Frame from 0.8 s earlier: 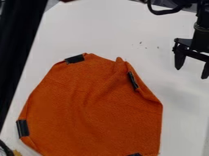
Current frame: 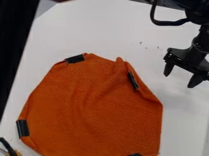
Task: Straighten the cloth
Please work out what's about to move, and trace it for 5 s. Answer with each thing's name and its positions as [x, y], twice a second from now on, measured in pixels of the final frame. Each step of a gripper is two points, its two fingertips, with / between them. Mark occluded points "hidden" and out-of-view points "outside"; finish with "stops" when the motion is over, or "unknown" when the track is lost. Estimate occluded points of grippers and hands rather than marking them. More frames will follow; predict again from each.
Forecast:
orange cloth with black tape: [92, 110] [92, 110] [92, 110] [92, 110] [92, 110] [92, 110] [92, 110] [92, 110] [92, 109] [103, 103] [109, 101]
black robot gripper: [166, 76]/[189, 87] [143, 72]/[168, 82] [134, 72]/[159, 82] [128, 74]/[152, 83] [122, 75]/[146, 83] [120, 78]/[141, 85] [121, 80]/[137, 86] [123, 83]/[133, 88] [128, 85]/[131, 85] [144, 73]/[147, 74] [149, 77]/[152, 77]

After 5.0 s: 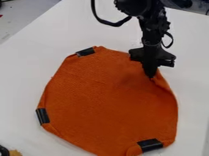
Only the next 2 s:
orange cloth with black tape: [109, 101] [110, 100] [111, 100] [116, 98] [118, 97]
black robot gripper: [149, 77]/[152, 77] [142, 73]/[159, 76] [150, 68]/[172, 67] [163, 64]/[187, 62] [168, 55]/[192, 60]

